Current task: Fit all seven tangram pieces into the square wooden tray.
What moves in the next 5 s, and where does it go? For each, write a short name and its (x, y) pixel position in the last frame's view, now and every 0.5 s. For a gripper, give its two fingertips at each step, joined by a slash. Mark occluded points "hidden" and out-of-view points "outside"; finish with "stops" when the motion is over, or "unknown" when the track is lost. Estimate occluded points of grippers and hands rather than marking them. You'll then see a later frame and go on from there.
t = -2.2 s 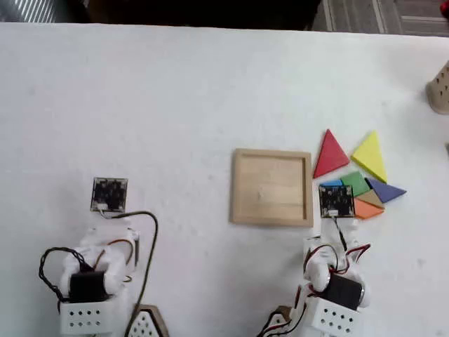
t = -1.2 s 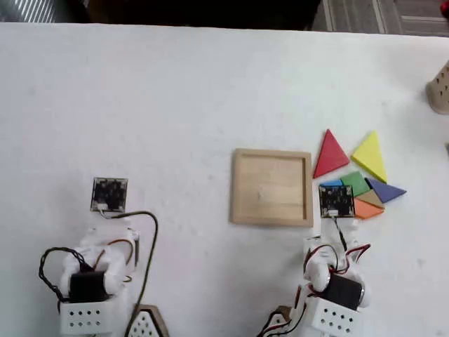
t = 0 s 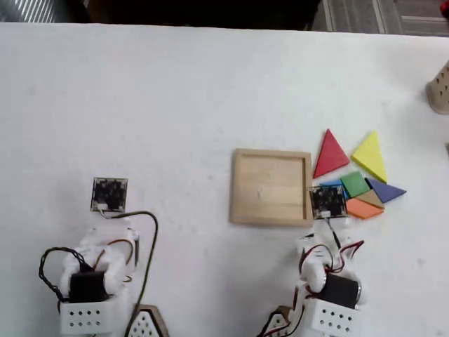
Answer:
square wooden tray: (272, 187) (272, 187) (272, 187) (272, 187) (272, 187) (267, 188) (245, 189) (226, 185) (207, 180) (199, 180) (199, 182)
left gripper: (118, 237)/(124, 238) (119, 225)/(126, 225) (133, 175)/(138, 172) (175, 178)/(188, 180) (212, 179)/(232, 186) (220, 176)/(241, 181) (211, 175)/(219, 178) (190, 172)/(198, 174) (169, 170)/(177, 171) (156, 167)/(175, 169) (157, 170)/(188, 174)
right gripper: (321, 237)/(328, 236) (329, 236)/(336, 236) (328, 238)/(335, 237) (328, 238)/(335, 237) (328, 238)/(335, 237) (328, 238)/(335, 237) (328, 238)/(335, 237) (328, 238)/(335, 237) (328, 238)/(335, 237) (328, 238)/(335, 237) (339, 239)/(346, 239)

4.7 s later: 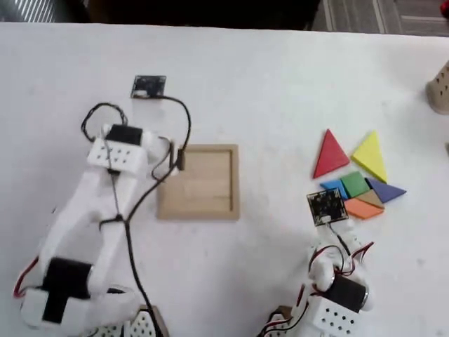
small brown triangle: (370, 199) (370, 199) (370, 199) (370, 199) (370, 199) (368, 199) (366, 200) (365, 200) (363, 200) (358, 200) (355, 201)
orange parallelogram: (359, 209) (359, 209) (359, 209) (359, 209) (359, 209) (358, 210) (357, 211) (356, 211) (356, 212) (355, 213) (353, 216)
left gripper: (154, 166)/(180, 168) (159, 172)/(194, 177) (158, 172)/(193, 176) (157, 171)/(192, 175) (155, 171)/(188, 175) (155, 171)/(186, 175) stops
right gripper: (328, 238)/(335, 237) (347, 240)/(354, 240) (375, 218)/(385, 217) (403, 197)/(417, 193) (378, 199)/(396, 185) (377, 198)/(395, 183) (375, 196)/(394, 182) (374, 196)/(393, 181) (372, 196)/(390, 182) (370, 197)/(388, 183) (369, 201)/(388, 187)

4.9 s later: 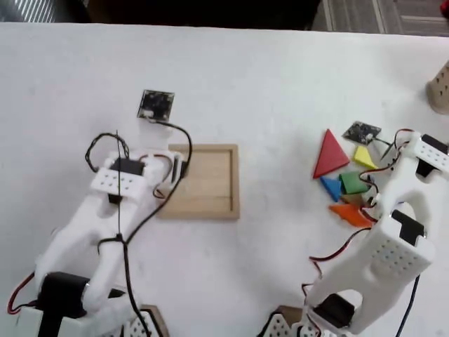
left gripper: (154, 171)/(184, 176) (154, 171)/(184, 176) (154, 171)/(184, 176) (154, 171)/(184, 176) (154, 170)/(184, 175) (154, 170)/(184, 174) (155, 169)/(184, 175) (153, 168)/(182, 173) (142, 165)/(171, 167) (130, 161)/(160, 160) (121, 157)/(151, 153)
right gripper: (369, 201)/(387, 187) (370, 200)/(389, 187) (383, 197)/(401, 183) (386, 210)/(404, 195) (387, 220)/(406, 205) (384, 221)/(402, 204) (383, 219)/(399, 203) (379, 215)/(394, 201) (360, 203)/(376, 190) (341, 192)/(358, 180) (310, 185)/(327, 173)

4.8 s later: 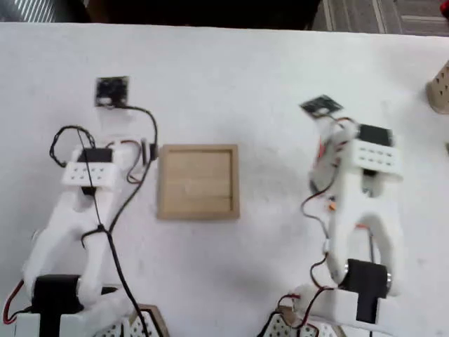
left gripper: (123, 159)/(154, 156) (116, 154)/(147, 149) (109, 150)/(140, 142) (115, 153)/(146, 147) (143, 165)/(173, 166) (191, 187)/(220, 194) (214, 191)/(241, 200) (214, 182)/(238, 191) (209, 179)/(231, 188) (191, 175)/(215, 180) (191, 175)/(214, 180)
right gripper: (330, 185)/(347, 173) (279, 184)/(297, 173) (229, 184)/(247, 173) (251, 175)/(275, 167) (298, 197)/(326, 191) (313, 222)/(340, 217) (314, 227)/(341, 222) stops

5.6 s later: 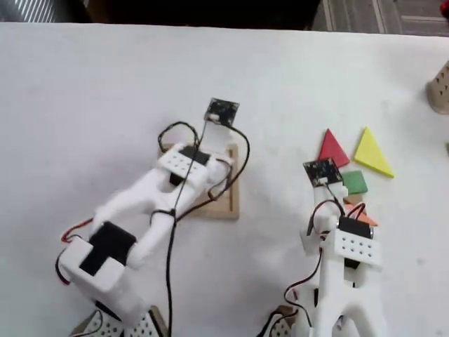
small blue triangle: hidden hidden hidden hidden hidden hidden hidden (333, 187) (333, 187) (333, 186) (334, 177)
orange parallelogram: (353, 216) (353, 216) (353, 216) (353, 216) (353, 216) (353, 216) (353, 216) (353, 216) (353, 216) (353, 214) (349, 203)
left gripper: (201, 176)/(222, 183) (198, 174)/(220, 183) (195, 172)/(216, 183) (185, 166)/(207, 176) (175, 156)/(197, 163) (166, 152)/(187, 158) (154, 151)/(179, 154) (143, 149)/(172, 151) (139, 149)/(168, 150) stops
right gripper: (314, 227)/(341, 221) (314, 227)/(341, 221) (314, 227)/(341, 221) (314, 227)/(341, 221) (314, 227)/(341, 221) (314, 227)/(341, 221) (327, 224)/(353, 216) (339, 222)/(366, 212) (343, 226)/(369, 215) (345, 226)/(369, 213) (348, 222)/(366, 203)

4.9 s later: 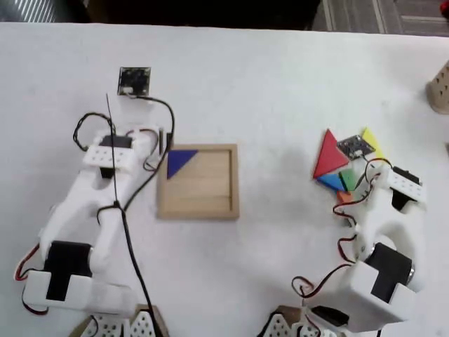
small blue triangle: (333, 181) (336, 168) (336, 168) hidden hidden hidden hidden hidden hidden hidden (336, 168)
orange parallelogram: (351, 207) (344, 195) (344, 195) hidden hidden hidden (340, 199) (338, 202) (337, 205) stops
right gripper: (348, 222)/(367, 206) (345, 220)/(363, 197) (332, 209)/(356, 195) (318, 194)/(345, 191) (317, 188)/(346, 190) (323, 182)/(352, 188) (327, 179)/(355, 186) (328, 181)/(353, 187) (325, 189)/(350, 195) (327, 189)/(351, 196) (332, 187)/(355, 196)

